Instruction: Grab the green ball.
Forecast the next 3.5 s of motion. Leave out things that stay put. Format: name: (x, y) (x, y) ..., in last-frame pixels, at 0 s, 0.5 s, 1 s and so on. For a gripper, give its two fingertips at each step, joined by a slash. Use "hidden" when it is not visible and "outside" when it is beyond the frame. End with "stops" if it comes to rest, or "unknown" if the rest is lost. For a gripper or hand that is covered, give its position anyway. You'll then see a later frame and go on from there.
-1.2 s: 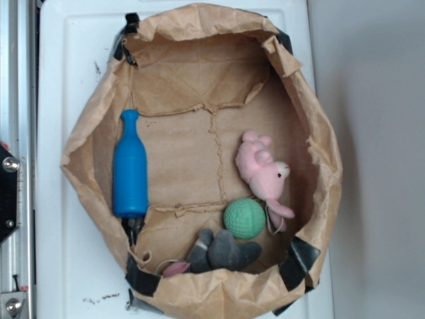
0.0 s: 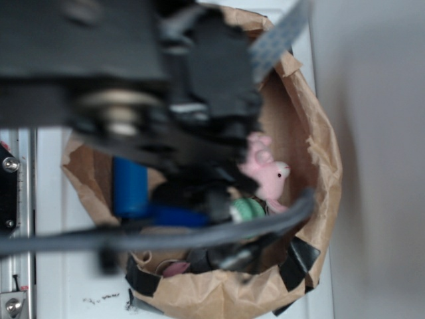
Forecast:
robot gripper: (236, 211)/(230, 261) (252, 203)/(247, 245) (240, 196)/(232, 239) (238, 196)/(227, 242) (244, 196)/(233, 242) (247, 198)/(238, 239) (251, 189)/(245, 229) (256, 179)/(251, 221)

